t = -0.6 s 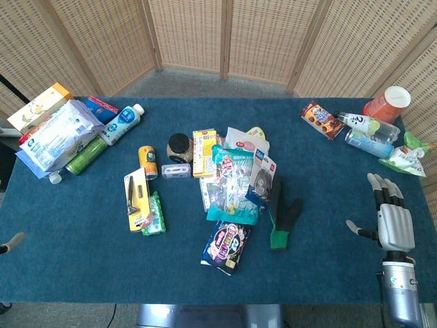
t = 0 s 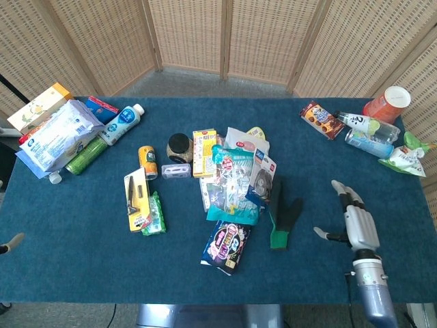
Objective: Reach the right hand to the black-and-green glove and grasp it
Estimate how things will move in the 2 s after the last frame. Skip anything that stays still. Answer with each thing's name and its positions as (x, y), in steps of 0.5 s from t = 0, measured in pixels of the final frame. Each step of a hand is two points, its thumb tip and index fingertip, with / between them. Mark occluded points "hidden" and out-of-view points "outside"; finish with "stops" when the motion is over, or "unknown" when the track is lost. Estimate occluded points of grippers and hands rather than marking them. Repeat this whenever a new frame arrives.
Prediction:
left hand: (23, 234)/(0, 189) (20, 234)/(0, 189) (16, 233)/(0, 189) (14, 233)/(0, 189) (18, 234)/(0, 189)
right hand: (315, 228)/(333, 181) (272, 231)/(285, 187) (260, 231)/(276, 189) (266, 221)/(279, 187) (275, 210)/(283, 199)

